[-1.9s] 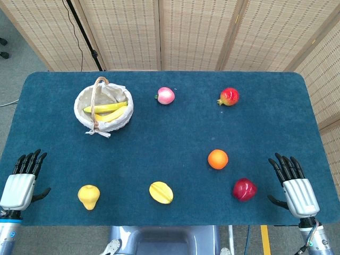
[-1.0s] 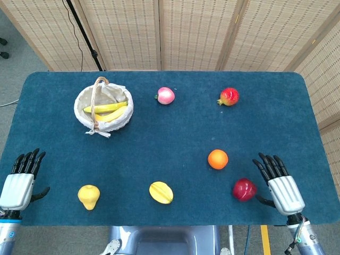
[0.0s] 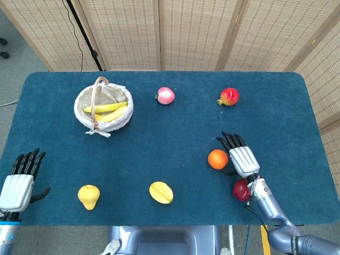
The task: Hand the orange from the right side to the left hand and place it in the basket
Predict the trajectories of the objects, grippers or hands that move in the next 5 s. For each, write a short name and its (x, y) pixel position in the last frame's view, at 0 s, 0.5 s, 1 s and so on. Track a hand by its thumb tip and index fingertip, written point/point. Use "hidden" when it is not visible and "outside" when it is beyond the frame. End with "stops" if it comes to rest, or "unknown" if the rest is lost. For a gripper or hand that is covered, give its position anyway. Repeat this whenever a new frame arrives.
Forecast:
orange: (218, 159) (218, 159) (218, 159) (218, 158) (192, 157) (164, 160) (151, 155) (141, 151) (139, 149) (143, 146) (146, 145)
right robot hand: (223, 171)/(217, 138) (220, 172)/(215, 143) (217, 170)/(214, 149) (217, 168)/(214, 148) (192, 167)/(188, 146) (166, 171)/(159, 149) (152, 166)/(147, 145) (143, 161)/(137, 140) (141, 160)/(134, 138) (144, 159)/(137, 132) (152, 158)/(142, 125)

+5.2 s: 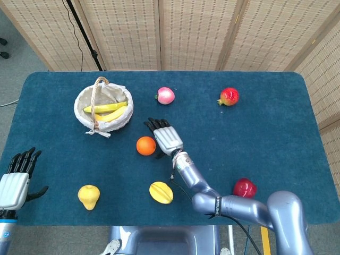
orange: (146, 146) (144, 152) (141, 156) (141, 157) (141, 157) (141, 157) (141, 157) (141, 157) (140, 156) (137, 153) (127, 145)
left robot hand: (48, 186)/(41, 151) (47, 186)/(40, 151) (47, 180)/(39, 144) (64, 167)/(61, 132) (102, 167)/(106, 134) (123, 172)/(130, 138) (132, 171)/(140, 139) (135, 171)/(143, 140) (138, 170)/(145, 143) (135, 164)/(139, 147) (124, 155)/(128, 138)
right robot hand: (156, 157)/(144, 123) (201, 151)/(191, 118) (260, 179)/(257, 147) (276, 192)/(278, 161) (277, 194)/(282, 163) (279, 194)/(286, 163) (281, 195)/(289, 163) (283, 195)/(291, 164) (284, 196)/(294, 165) (285, 197)/(296, 166) (283, 198)/(293, 166)

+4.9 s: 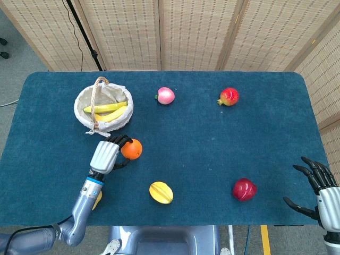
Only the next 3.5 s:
orange: (132, 149) (107, 130) (100, 116) (107, 111) (96, 108) (88, 113) stops
golden-yellow banana: (110, 116) (110, 116) (108, 117) (107, 118) (106, 118) (104, 121) stops
left robot hand: (129, 159)/(133, 142) (105, 140)/(110, 123) (98, 127)/(104, 107) (105, 122)/(111, 102) (95, 118)/(102, 96) (94, 120)/(100, 90) (101, 137)/(104, 101) (71, 177)/(70, 138)
right robot hand: (283, 198)/(293, 166) (281, 199)/(290, 167) (281, 201)/(290, 169) (282, 203)/(291, 172) (285, 203)/(295, 173) (283, 205)/(293, 174) (278, 205)/(286, 174) (278, 197)/(285, 166)

